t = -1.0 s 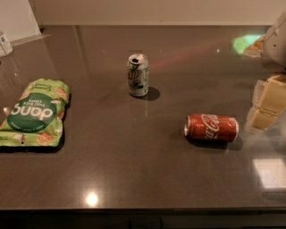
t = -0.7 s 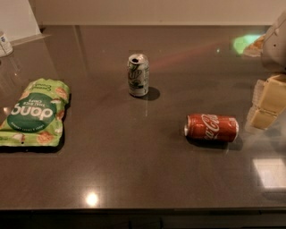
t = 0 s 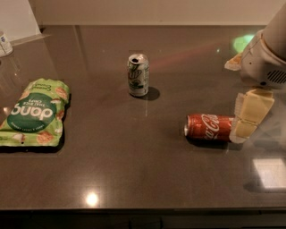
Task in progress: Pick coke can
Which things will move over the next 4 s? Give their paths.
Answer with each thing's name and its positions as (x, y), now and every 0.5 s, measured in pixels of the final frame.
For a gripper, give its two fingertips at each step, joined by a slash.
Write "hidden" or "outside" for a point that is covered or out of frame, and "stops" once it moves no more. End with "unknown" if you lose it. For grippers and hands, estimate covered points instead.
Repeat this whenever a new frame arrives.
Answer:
red coke can: (211, 128) (211, 128) (211, 128) (211, 128) (211, 128) (212, 127) (213, 121) (216, 100) (219, 81)
robot gripper: (236, 141)/(226, 67) (224, 148)/(214, 77) (213, 156)/(203, 88) (209, 159)/(200, 97) (208, 157)/(200, 106) (207, 144)/(201, 114) (207, 135)/(202, 107) (210, 114)/(205, 85) (212, 94)/(207, 65)

